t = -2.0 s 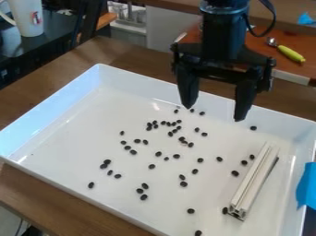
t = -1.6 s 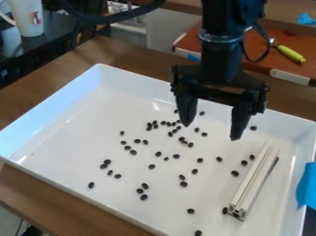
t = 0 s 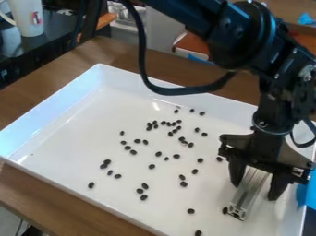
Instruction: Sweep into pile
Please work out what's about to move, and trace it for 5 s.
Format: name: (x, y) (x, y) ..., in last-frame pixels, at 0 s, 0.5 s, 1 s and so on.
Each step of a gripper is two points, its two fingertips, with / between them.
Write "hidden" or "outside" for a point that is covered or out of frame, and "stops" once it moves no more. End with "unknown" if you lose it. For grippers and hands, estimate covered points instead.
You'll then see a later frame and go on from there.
silver aluminum bar: (255, 180) (239, 175) (205, 163) (166, 149) (122, 134) (93, 122) (138, 140) (202, 165) (254, 193) (264, 212) (248, 225)
black beans: (167, 152) (166, 152) (162, 150) (150, 146) (132, 140) (119, 138) (116, 138) stops
black robot gripper: (236, 187)/(271, 201) (224, 181)/(248, 191) (193, 168)/(213, 178) (156, 153)/(175, 162) (112, 136)/(129, 145) (82, 124)/(99, 132) (126, 145)/(145, 152) (187, 173)/(212, 181) (238, 202)/(265, 209) (248, 220)/(275, 228) (234, 232)/(260, 234)

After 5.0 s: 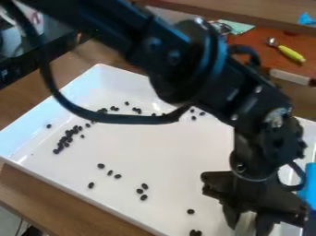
silver aluminum bar: (248, 225) (216, 211) (189, 192) (142, 171) (103, 153) (59, 145) (96, 129) (182, 123) (245, 156) (250, 152) (222, 143)
black beans: (115, 138) (115, 138) (114, 137) (110, 136) (104, 134) (92, 135) (89, 136) (89, 136) (89, 136) (91, 135) (92, 134)
black robot gripper: (234, 232)/(260, 234) (203, 216)/(227, 225) (177, 194)/(198, 205) (131, 174)/(149, 184) (90, 157)/(105, 167) (47, 148)/(62, 158) (85, 132)/(102, 140) (170, 128)/(190, 135) (231, 161)/(252, 169) (237, 156)/(258, 165) (210, 145)/(229, 154)

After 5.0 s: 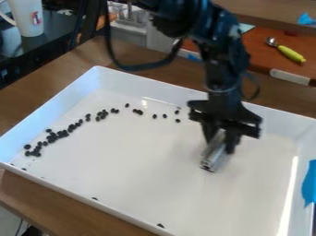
silver aluminum bar: (222, 143) (189, 135) (170, 126) (141, 116) (101, 107) (122, 124) (170, 154) (219, 184) (225, 199) (205, 197) (174, 187)
black beans: (92, 134) (90, 134) (89, 130) (86, 124) (79, 121) stops
black robot gripper: (210, 145)/(229, 154) (177, 136)/(196, 145) (159, 127)/(176, 134) (128, 116)/(146, 124) (89, 109)/(106, 115) (109, 128)/(128, 135) (156, 159)/(179, 167) (204, 190)/(230, 199) (211, 203)/(237, 213) (191, 200)/(215, 211) (160, 190)/(180, 201)

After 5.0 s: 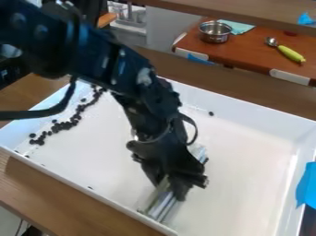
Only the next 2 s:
silver aluminum bar: (174, 187) (136, 162) (83, 147) (73, 141) (109, 123)
black beans: (77, 121) (75, 120) (74, 120) (65, 127) (63, 130)
white tray: (172, 156) (172, 156) (172, 156) (169, 160) (168, 162)
black robot gripper: (160, 190)/(180, 201) (123, 165)/(140, 175) (72, 150)/(86, 159) (63, 144)/(79, 153) (98, 125)/(116, 134)

